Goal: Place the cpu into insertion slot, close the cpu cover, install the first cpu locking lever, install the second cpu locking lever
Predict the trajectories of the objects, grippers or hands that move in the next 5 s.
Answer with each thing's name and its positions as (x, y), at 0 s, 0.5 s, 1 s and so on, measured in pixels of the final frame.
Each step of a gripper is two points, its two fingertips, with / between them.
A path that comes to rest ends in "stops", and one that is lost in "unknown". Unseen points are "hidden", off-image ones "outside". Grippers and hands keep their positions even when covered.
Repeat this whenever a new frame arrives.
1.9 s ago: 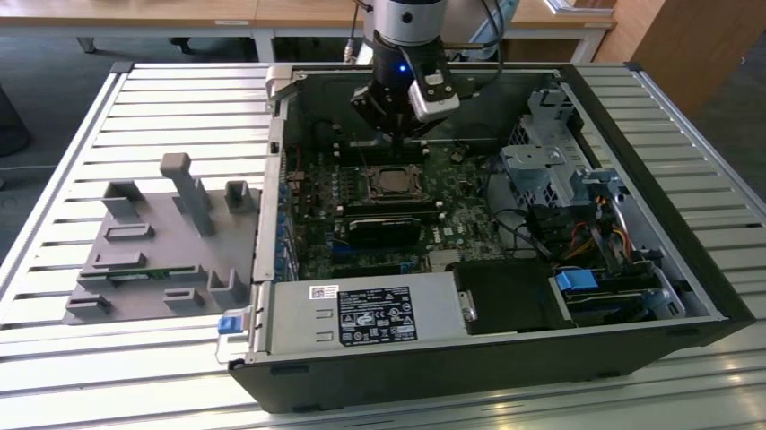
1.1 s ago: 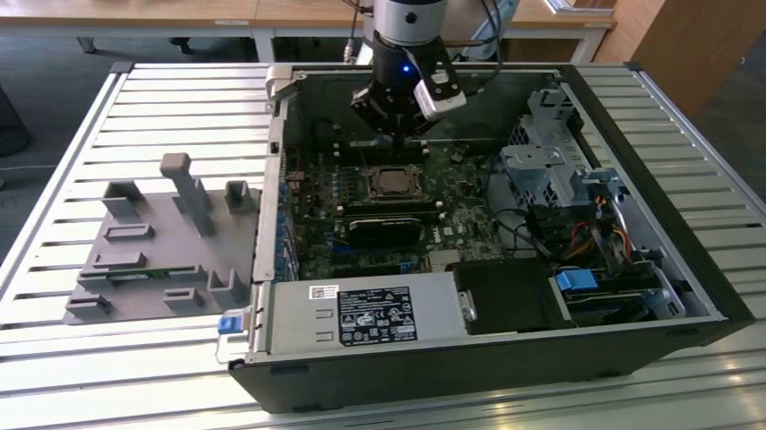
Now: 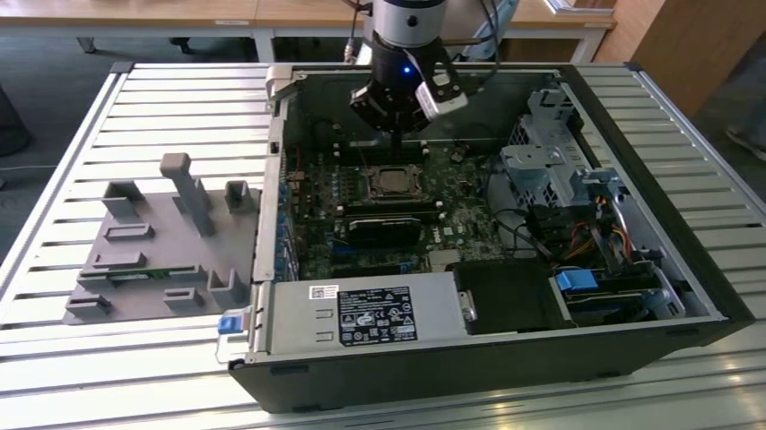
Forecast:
gripper: (393, 156)/(393, 156) (389, 156)/(388, 156) (379, 157)/(378, 157) (370, 157)/(370, 157) (366, 157)/(365, 157) (358, 158)/(358, 158) (354, 157)/(353, 157) (350, 157)/(350, 157) (348, 155)/(348, 155) stops

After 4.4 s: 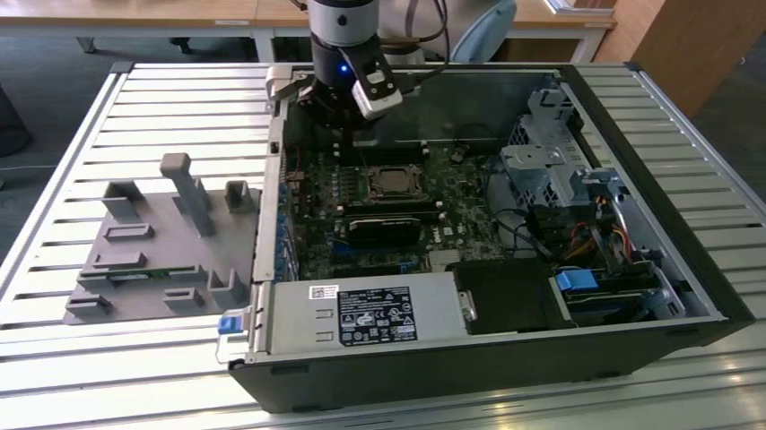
metal CPU locking lever: (364, 159) (365, 158) (365, 157) (366, 157) (373, 156) (384, 157) stops
gripper: (347, 154)/(347, 154) (347, 151)/(347, 151) (349, 151)/(348, 151) (356, 150)/(355, 150) (363, 150)/(363, 150) (372, 149)/(372, 149) (376, 150)/(376, 150) (376, 147)/(375, 147) (376, 149)/(376, 149) (380, 150)/(379, 150) (382, 152)/(382, 152)

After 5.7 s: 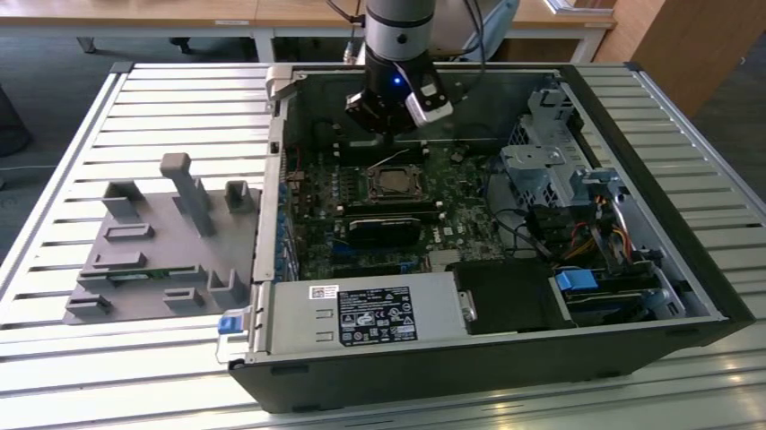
gripper: (385, 154)/(385, 154) (387, 156)/(386, 156) (388, 157)/(387, 157) (389, 157)/(388, 157) (390, 157)/(390, 157) (392, 157)/(392, 157) (394, 158)/(393, 158) (395, 158)/(394, 158) stops

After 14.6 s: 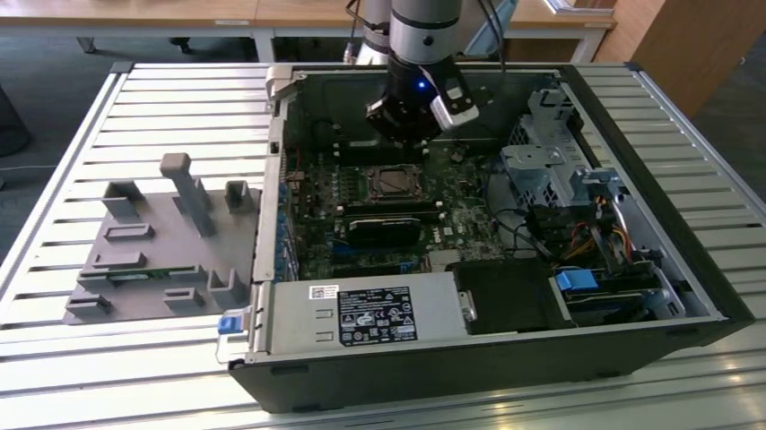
gripper: (404, 165)/(404, 165) (405, 162)/(404, 162) (405, 163)/(405, 163) (406, 168)/(406, 168) (407, 173)/(407, 173) (407, 176)/(407, 176) (408, 182)/(407, 182) (409, 187)/(408, 187) (409, 189)/(408, 189) stops

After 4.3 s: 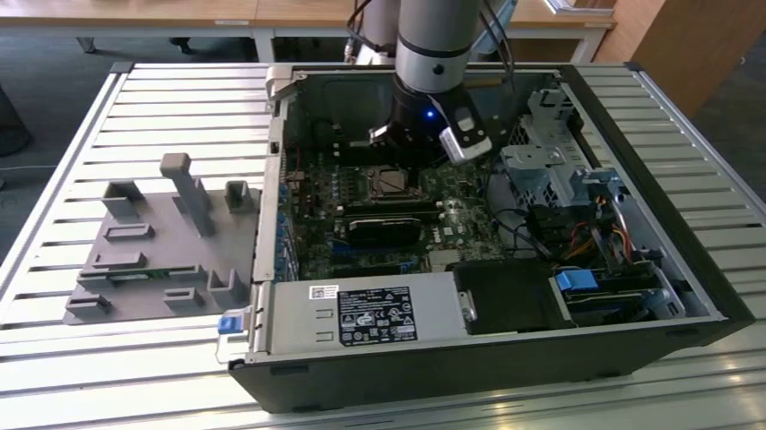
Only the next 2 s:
gripper: (409, 190)/(409, 190) (409, 193)/(408, 193) (403, 194)/(403, 194) (394, 195)/(394, 195) (389, 196)/(388, 196)

